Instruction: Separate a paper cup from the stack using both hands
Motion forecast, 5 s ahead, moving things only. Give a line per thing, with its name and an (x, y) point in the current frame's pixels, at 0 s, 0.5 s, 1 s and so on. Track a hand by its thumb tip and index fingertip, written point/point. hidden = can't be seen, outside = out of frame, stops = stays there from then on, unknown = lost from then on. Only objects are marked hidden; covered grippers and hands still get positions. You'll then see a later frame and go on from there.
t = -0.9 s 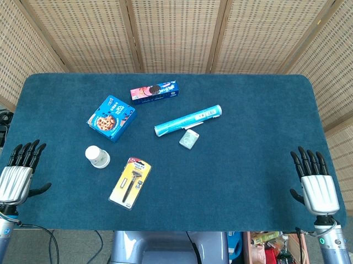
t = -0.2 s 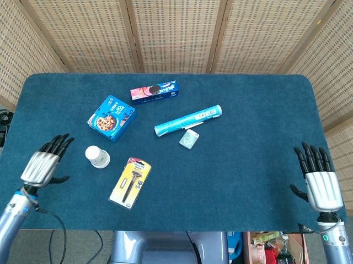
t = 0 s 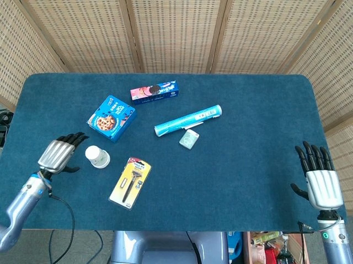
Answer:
white paper cup with green print: (97, 156) (98, 156) (97, 156) (100, 145) (133, 139) (168, 142) (185, 145) (188, 146) stops
white paper cup with blue flower print: (98, 157) (99, 157) (98, 157) (104, 146) (137, 140) (171, 144) (189, 147) (191, 148) stops
left robot hand: (79, 168)/(89, 137) (94, 163)/(104, 141) (95, 163)/(99, 146) (99, 152)/(98, 135) (131, 144)/(129, 128) (165, 146)/(165, 130) (182, 148)/(182, 133) (185, 149)/(185, 134) stops
right robot hand: (291, 184)/(296, 146) (293, 184)/(298, 146) (293, 184)/(298, 146) (291, 183)/(293, 146) (286, 176)/(284, 138) (264, 165)/(253, 137) (234, 157)/(219, 138) (218, 155)/(205, 140) (206, 153)/(194, 142) (202, 153)/(193, 143) (200, 154)/(191, 144)

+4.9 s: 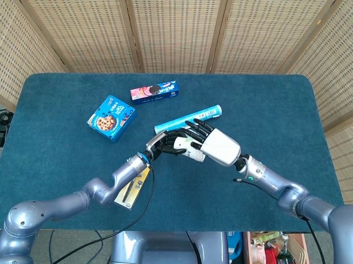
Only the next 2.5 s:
white paper cup with green print: (188, 147) (187, 147) (180, 144) (156, 136) (117, 133) (92, 144)
white paper cup with blue flower print: (192, 149) (193, 149) (201, 152) (223, 156) (239, 161) (242, 166)
left robot hand: (186, 150)/(186, 136) (185, 150)/(186, 136) (178, 147)/(178, 132) (154, 141)/(154, 126) (116, 141)/(118, 123) (92, 152)/(94, 135)
right robot hand: (200, 153)/(191, 144) (201, 154)/(192, 145) (208, 155)/(200, 145) (226, 158)/(219, 149) (236, 166)/(229, 158) (234, 170)/(223, 167)

